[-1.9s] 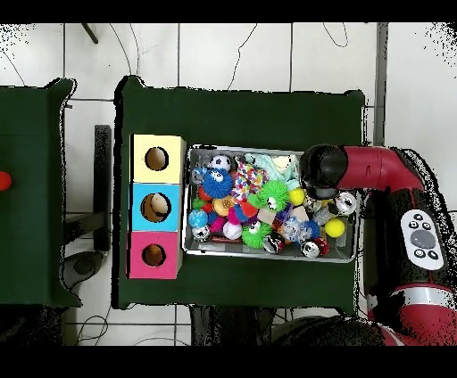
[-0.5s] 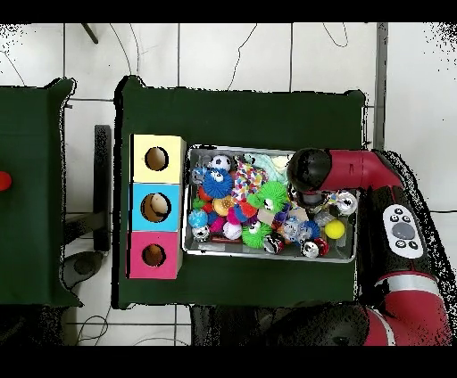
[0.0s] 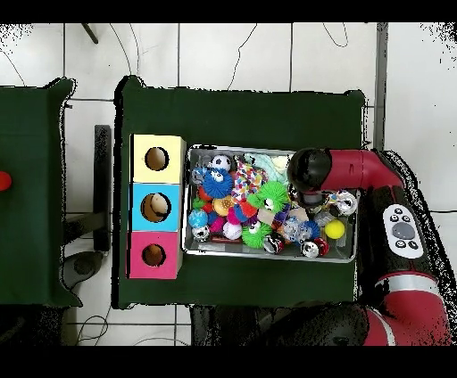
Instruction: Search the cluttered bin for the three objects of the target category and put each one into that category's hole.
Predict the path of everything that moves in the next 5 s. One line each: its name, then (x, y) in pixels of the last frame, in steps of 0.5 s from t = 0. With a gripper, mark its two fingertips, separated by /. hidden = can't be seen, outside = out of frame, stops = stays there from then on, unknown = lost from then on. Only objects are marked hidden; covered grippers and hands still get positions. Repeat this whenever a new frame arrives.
gripper: (303, 199)/(317, 197) (309, 198)/(315, 197) (310, 191)/(310, 191) (308, 190)/(308, 190) (301, 196)/(301, 196) (289, 208)/(289, 208) (288, 218)/(288, 218) (292, 214)/(292, 214) (294, 213)/(294, 213) (296, 213)/(296, 213) (310, 209)/(310, 209)

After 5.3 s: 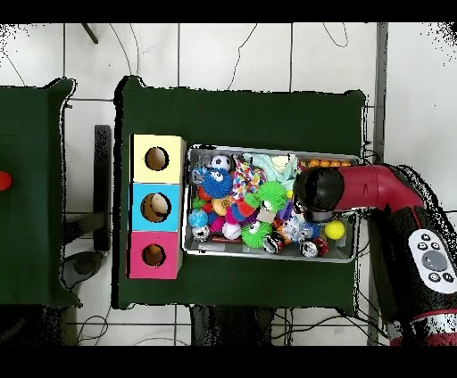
gripper: (314, 206)/(314, 206) (308, 196)/(309, 195) (296, 192)/(309, 189) (293, 189)/(306, 186) (294, 183)/(307, 179) (297, 178)/(305, 176) (301, 177)/(301, 177) (299, 180)/(299, 180) (304, 207)/(304, 207) (289, 202)/(289, 202) (262, 196)/(262, 196)

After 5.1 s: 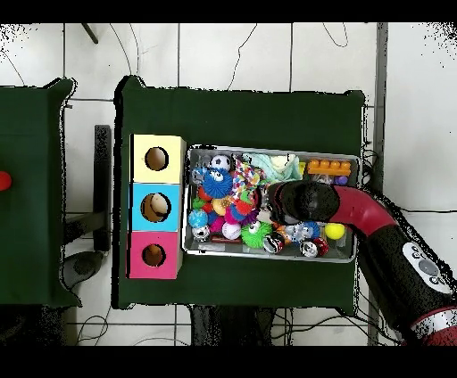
polka-dot cloth: (249, 181) (249, 181) (251, 181) (266, 182) (293, 178) (297, 178) (297, 179) (299, 182) (303, 183) stops
gripper: (261, 196)/(261, 196) (254, 193)/(264, 193) (253, 194)/(266, 193) (271, 190)/(284, 188) (294, 185)/(309, 183) (300, 187)/(315, 184) (293, 192)/(307, 188) (291, 203)/(304, 196) (301, 206)/(313, 198) (319, 207)/(331, 199) (334, 211)/(346, 203)

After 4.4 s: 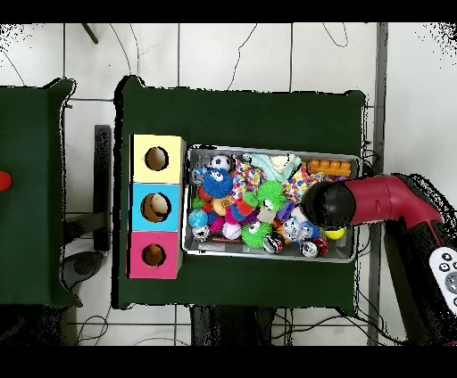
gripper: (319, 207)/(330, 199) (333, 211)/(345, 203) (333, 215)/(345, 207) (328, 208)/(339, 201) (322, 206)/(334, 198) (326, 204)/(337, 196) (328, 197)/(339, 189) (321, 196)/(332, 188) (322, 194)/(333, 186) (320, 189)/(331, 181) (324, 202)/(335, 193)

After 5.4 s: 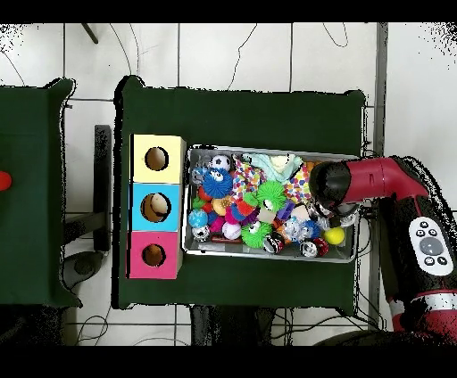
gripper: (331, 212)/(342, 203) (334, 206)/(345, 198) (338, 182)/(350, 176) (327, 182)/(339, 176) (321, 180)/(333, 174) (325, 178)/(337, 171) (333, 185)/(345, 178) (328, 195)/(340, 189) (326, 205)/(338, 199) (327, 214)/(339, 207) (329, 214)/(340, 207)

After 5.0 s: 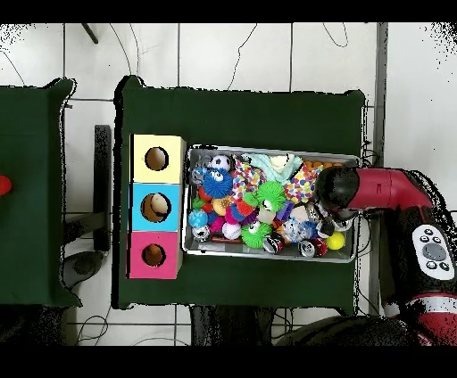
gripper: (328, 215)/(340, 208) (334, 203)/(345, 197) (340, 198)/(352, 191) (331, 204)/(343, 198) (333, 203)/(345, 197) (333, 203)/(345, 197) (336, 201)/(337, 201) (334, 200)/(334, 200) (334, 200)/(334, 200) (335, 203)/(335, 203) (341, 202)/(341, 202)

